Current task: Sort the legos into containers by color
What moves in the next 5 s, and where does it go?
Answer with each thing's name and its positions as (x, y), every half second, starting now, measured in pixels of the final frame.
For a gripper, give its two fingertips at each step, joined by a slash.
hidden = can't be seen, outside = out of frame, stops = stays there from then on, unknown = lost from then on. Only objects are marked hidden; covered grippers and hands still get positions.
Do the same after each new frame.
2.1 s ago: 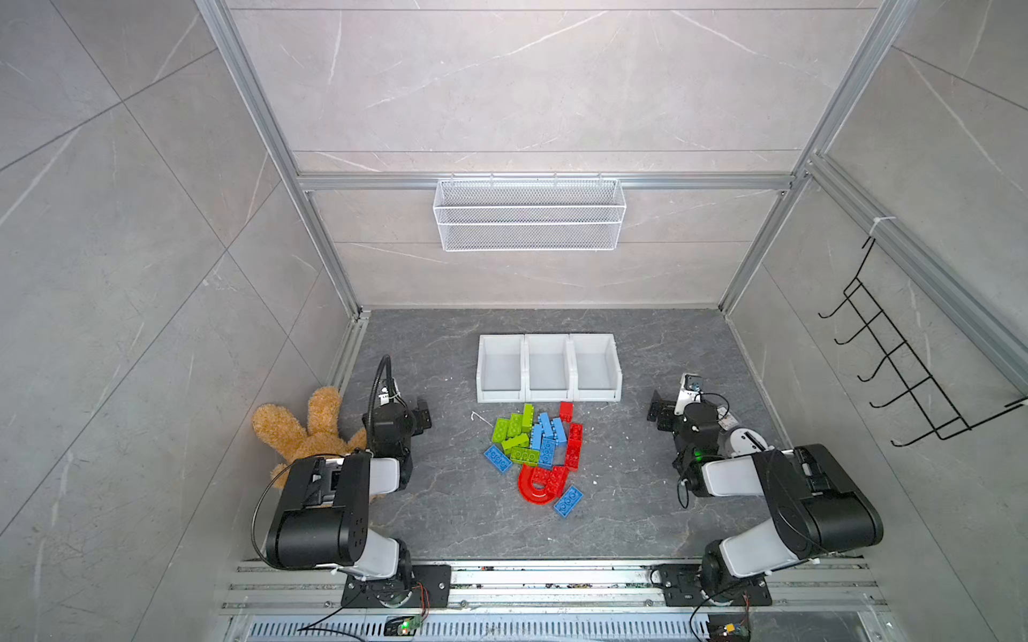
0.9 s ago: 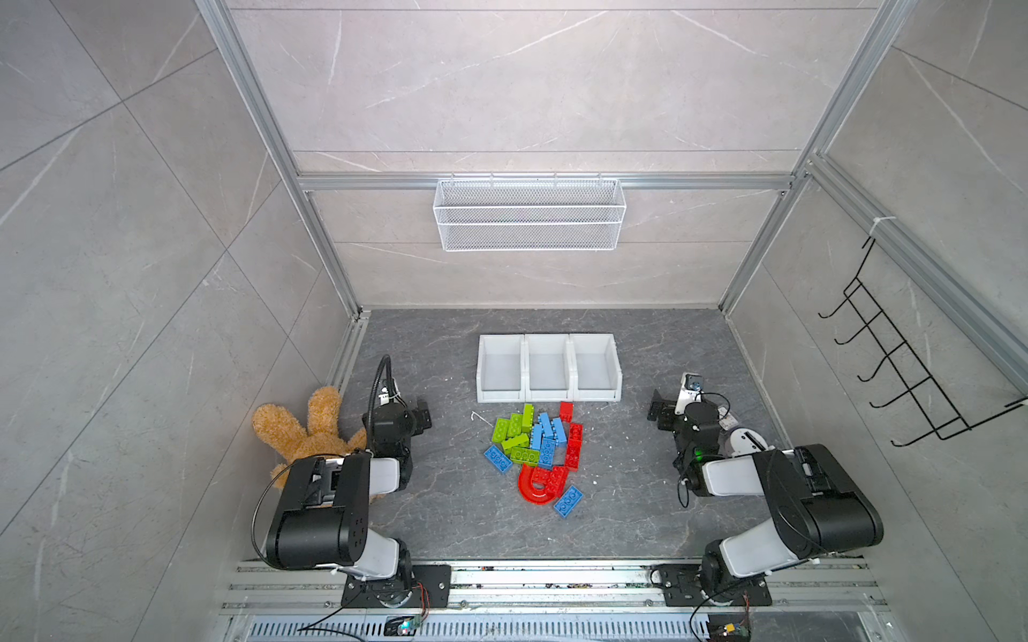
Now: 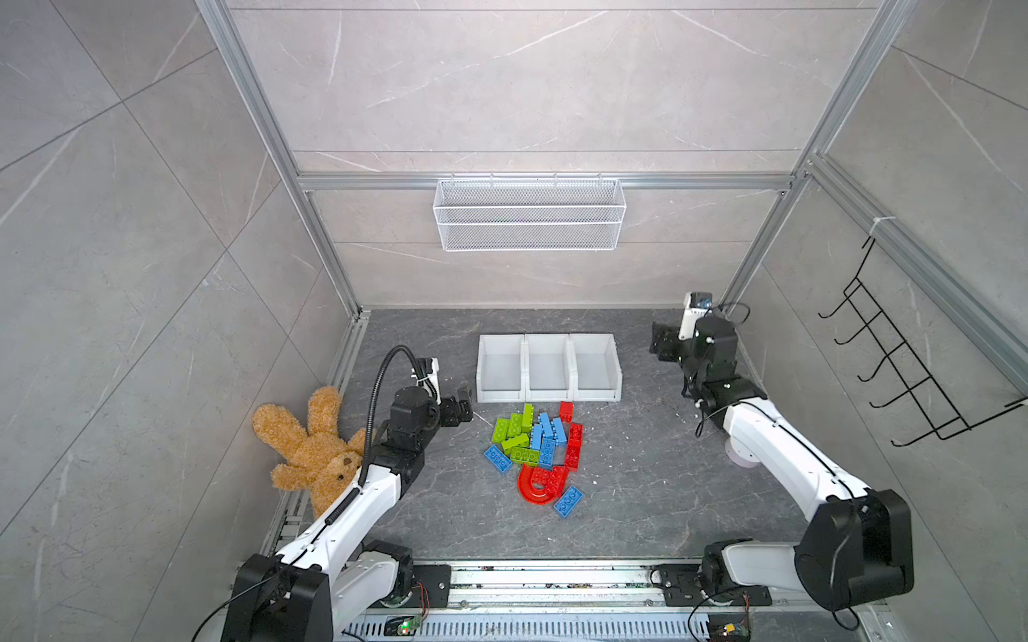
blue lego brick: (567, 502) hidden hidden hidden hidden hidden hidden hidden hidden hidden (591, 384)
right gripper: (652, 327)/(657, 324) (621, 375)/(629, 368) (593, 438)/(605, 428) (564, 502)/(580, 488) (559, 509)/(575, 496) (562, 507)/(574, 497) (567, 502)/(580, 493) (582, 445)/(595, 437) (584, 384)/(596, 379) (585, 376)/(595, 369) (581, 378)/(593, 368)

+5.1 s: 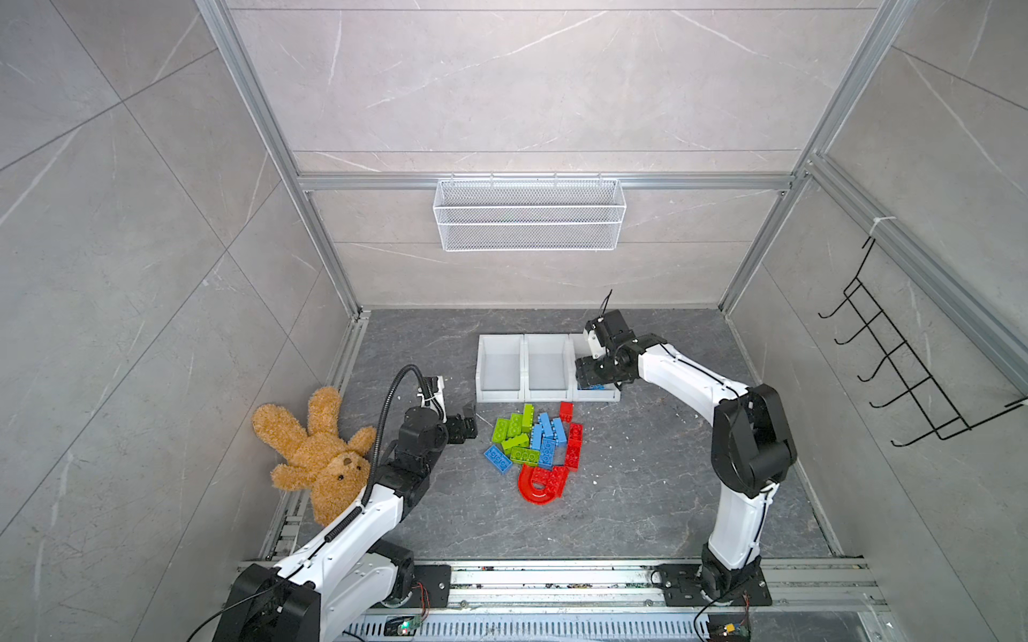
blue lego brick: (498, 459) (498, 459) (498, 459) hidden hidden hidden hidden (582, 371) stops
left gripper: (472, 406)/(467, 403) (454, 401)/(448, 398) (446, 402)/(439, 400) (442, 403)/(435, 403) (442, 403)/(435, 403) (444, 404)/(438, 403) (455, 406)/(449, 404) (467, 406)/(461, 404) stops
right gripper: (580, 379)/(593, 368) (514, 442)/(528, 429) (492, 457)/(507, 445) (489, 464)/(503, 451) (491, 464)/(503, 453) (493, 457)/(505, 447) (528, 420)/(538, 410) (580, 376)/(589, 366) (588, 374)/(596, 364) (583, 375)/(593, 365) (576, 383)/(590, 375)

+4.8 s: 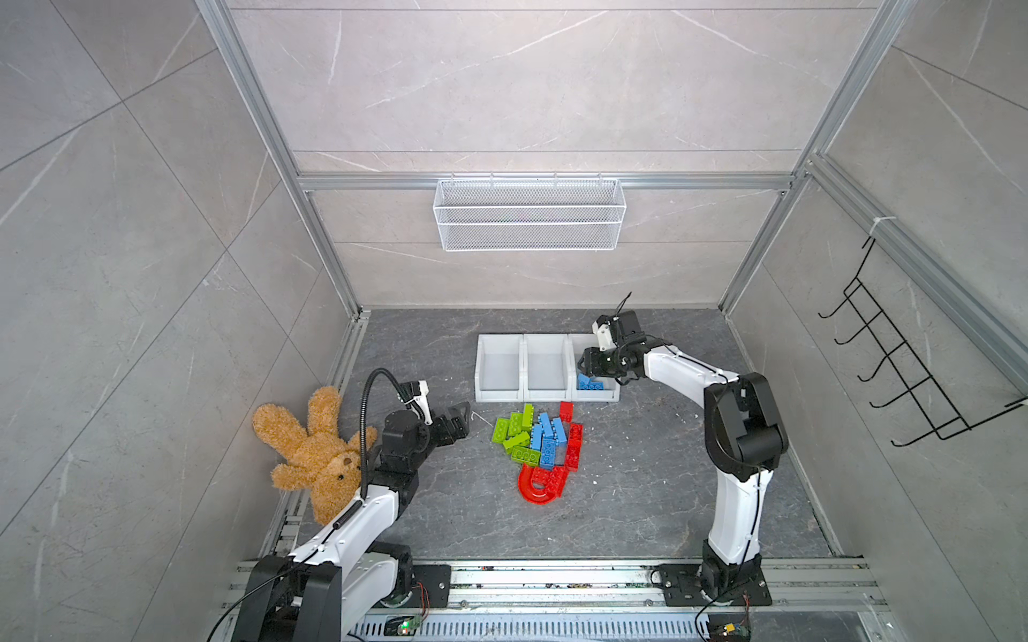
small red lego brick: (565, 411) (565, 411) (565, 411) hidden hidden hidden hidden hidden hidden (535, 380) (535, 380)
right gripper: (581, 372)/(594, 361) (569, 400)/(585, 395) (561, 412)/(577, 411) (561, 412)/(575, 411) (562, 411)/(574, 411) (565, 411)/(577, 411) (567, 396)/(579, 396) (546, 371)/(557, 371) (533, 372)/(545, 371) (532, 376)/(548, 374) (561, 416)/(578, 414)

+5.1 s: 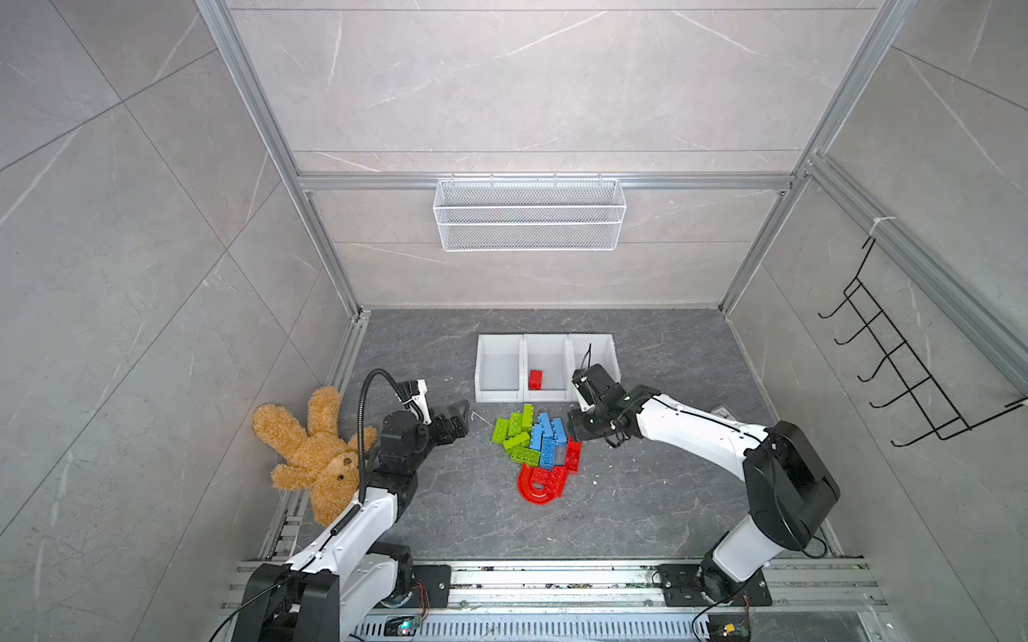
red lego brick: (575, 437) hidden hidden hidden (580, 425) (585, 437) hidden hidden hidden hidden (551, 372)
red lego brick: (572, 459) (572, 459) (576, 460) (582, 460) (586, 452) (592, 463) stops
right gripper: (567, 424)/(585, 422) (567, 434)/(585, 434) (568, 438)/(585, 437) (571, 439)/(585, 436) (575, 432)/(589, 429) (577, 440)/(593, 436) (574, 438)/(592, 435) (575, 437)/(590, 434) (574, 430)/(587, 427) (568, 413)/(581, 411) (545, 371)/(558, 371)

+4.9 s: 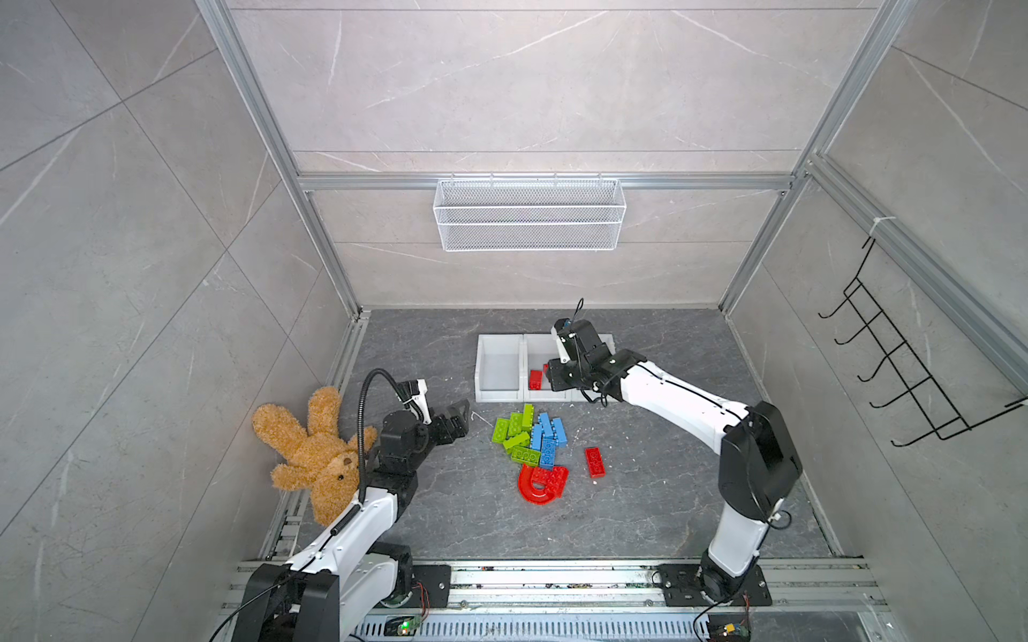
left gripper: (467, 403)/(463, 401) (471, 401)/(466, 400) (472, 401)/(467, 400) (472, 401)/(467, 400) (492, 412)/(487, 410) (496, 414)/(491, 412) (496, 413)/(491, 411) (494, 411)/(489, 410) stops
right gripper: (546, 372)/(559, 372) (541, 364)/(554, 366) (540, 369)/(553, 371) (541, 369)/(559, 369) (580, 424)/(598, 421) (585, 454)/(604, 451) (586, 463)/(603, 460) (586, 464)/(601, 461) (563, 424)/(578, 421) (548, 374)/(562, 372) (538, 368)/(553, 368)

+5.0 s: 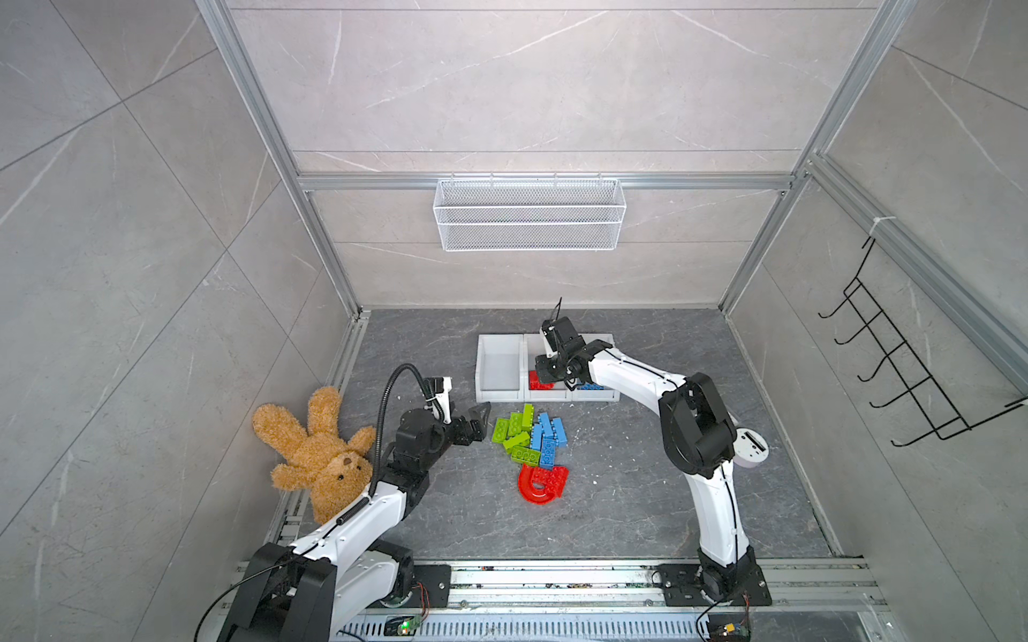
narrow blue lego brick: (559, 430) (559, 430) (559, 430) (559, 430) (559, 430) (559, 430) (559, 430) (572, 423) (603, 392) (595, 360) (587, 361)
right gripper: (538, 368)/(553, 368) (537, 368)/(553, 368) (546, 380)/(563, 378) (554, 423)/(570, 420) (553, 434)/(569, 431) (554, 435)/(566, 432) (554, 435)/(565, 432) (568, 430)/(579, 427) (600, 401)/(611, 397) (591, 368)/(602, 364) (582, 368)/(594, 364)

